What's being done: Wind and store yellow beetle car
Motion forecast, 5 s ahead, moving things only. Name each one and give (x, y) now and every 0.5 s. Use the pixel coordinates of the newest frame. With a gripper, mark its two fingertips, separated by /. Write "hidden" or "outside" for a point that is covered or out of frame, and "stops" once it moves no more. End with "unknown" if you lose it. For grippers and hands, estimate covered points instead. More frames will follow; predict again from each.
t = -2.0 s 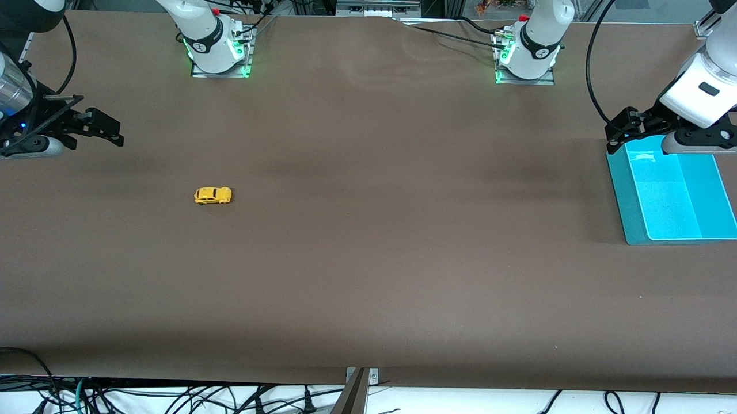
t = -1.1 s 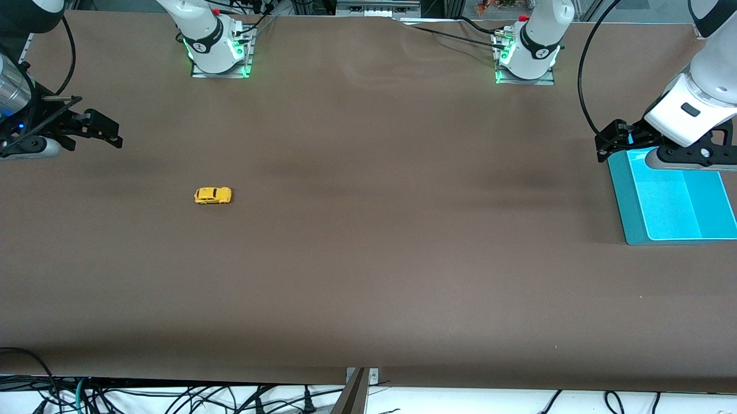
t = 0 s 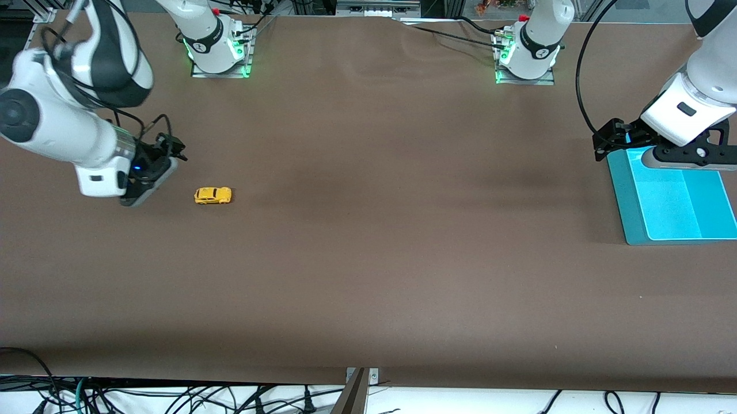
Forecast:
yellow beetle toy car: (213, 195) (213, 195) (213, 195) (213, 195) (216, 193) (224, 194) (229, 194) (208, 198) (166, 201) (155, 201) (196, 199)
robot's right gripper: (154, 184)/(181, 158) (183, 212)/(196, 182) (205, 206)/(213, 178) (212, 201)/(217, 177) (214, 198)/(216, 187) (225, 199)/(226, 188) (230, 199)/(232, 188) (210, 202)/(211, 191) (159, 205)/(161, 194) (151, 205)/(153, 194) (157, 223)/(160, 195)

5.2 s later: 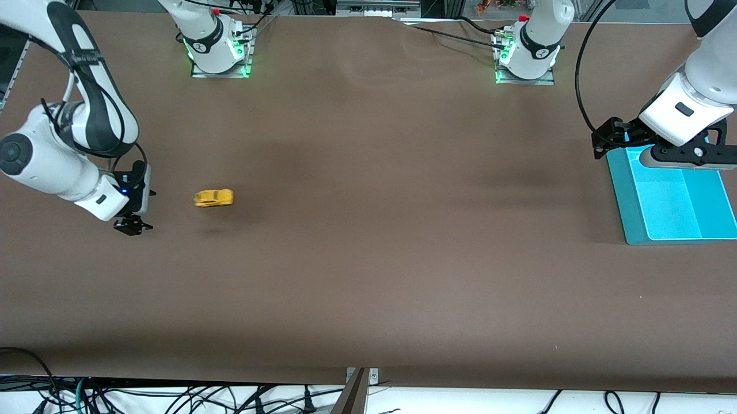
yellow beetle toy car: (213, 198) (312, 191) (360, 188) (404, 184) (432, 182) stops
robot's left gripper: (598, 155)/(647, 157) (598, 155)/(647, 156) (598, 155)/(647, 156) (597, 153)/(646, 155) (594, 138)/(641, 152) (557, 116)/(594, 140) (506, 109)/(533, 137) (477, 139)/(489, 170) (446, 146)/(454, 175) (430, 158)/(437, 184) (429, 165)/(437, 191)
robot's right gripper: (150, 227)/(153, 196) (125, 220)/(134, 186) (109, 214)/(124, 179) (107, 210)/(123, 174) (99, 189)/(132, 158) (95, 168)/(137, 150) (88, 148)/(131, 140) (85, 146)/(128, 139) (85, 147)/(127, 140) (83, 144)/(126, 137) (78, 141)/(122, 134)

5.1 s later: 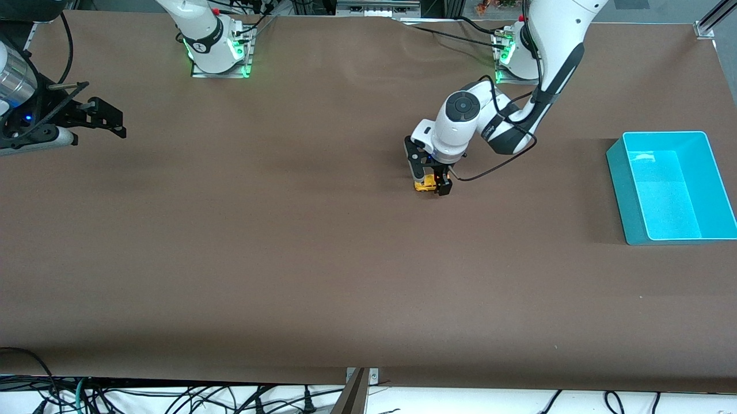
yellow beetle toy car: (432, 182) (436, 184) (455, 185) (534, 181) (613, 177) (669, 170) (675, 176) (657, 185) stops
robot's left gripper: (429, 165)/(438, 192) (432, 174)/(437, 192) (446, 178)/(450, 191) (510, 164)/(516, 180) (622, 166)/(627, 183) (687, 155)/(690, 173) (684, 169)/(686, 184) (660, 183)/(661, 197) (672, 176)/(674, 207) (710, 159)/(719, 195) (657, 168)/(682, 203)

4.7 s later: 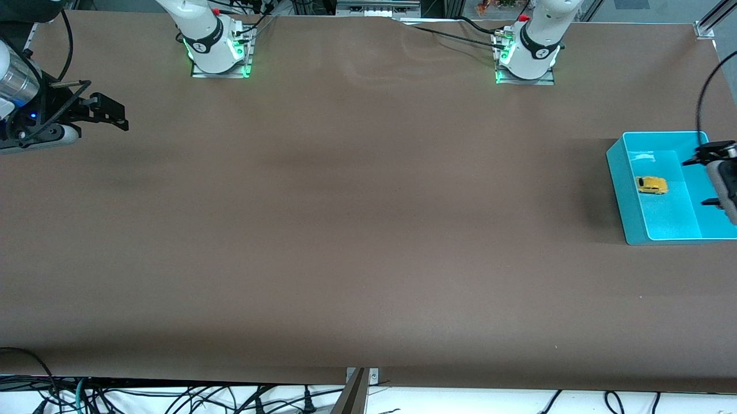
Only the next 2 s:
robot's left gripper: (688, 164)/(706, 201) (635, 168)/(668, 200) (612, 163)/(653, 187) (615, 165)/(663, 170) (616, 148)/(661, 151)

